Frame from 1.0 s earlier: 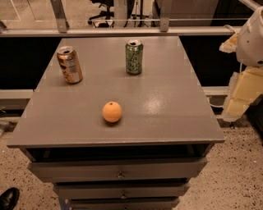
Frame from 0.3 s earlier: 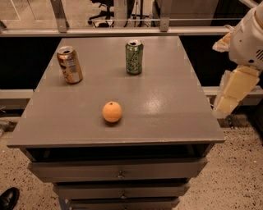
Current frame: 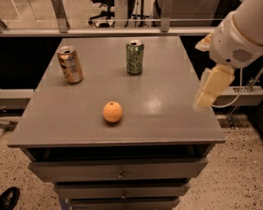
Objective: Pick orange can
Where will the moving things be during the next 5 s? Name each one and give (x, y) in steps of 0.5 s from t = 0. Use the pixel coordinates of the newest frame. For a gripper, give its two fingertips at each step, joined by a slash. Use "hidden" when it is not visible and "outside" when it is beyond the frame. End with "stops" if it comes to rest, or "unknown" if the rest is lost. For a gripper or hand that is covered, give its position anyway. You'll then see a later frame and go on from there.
orange can: (70, 65) (70, 65) (70, 65) (70, 65) (70, 65) (70, 65) (70, 65) (70, 65) (70, 65) (70, 63) (76, 55)
robot gripper: (198, 108)/(197, 47) (161, 100)/(165, 42) (145, 96)/(152, 39) (131, 94)/(141, 38) (99, 89)/(114, 38) (77, 83)/(95, 38) (62, 81)/(83, 43) (57, 76)/(78, 44) (53, 72)/(72, 48) (59, 63)/(69, 51) (65, 53)/(74, 42)

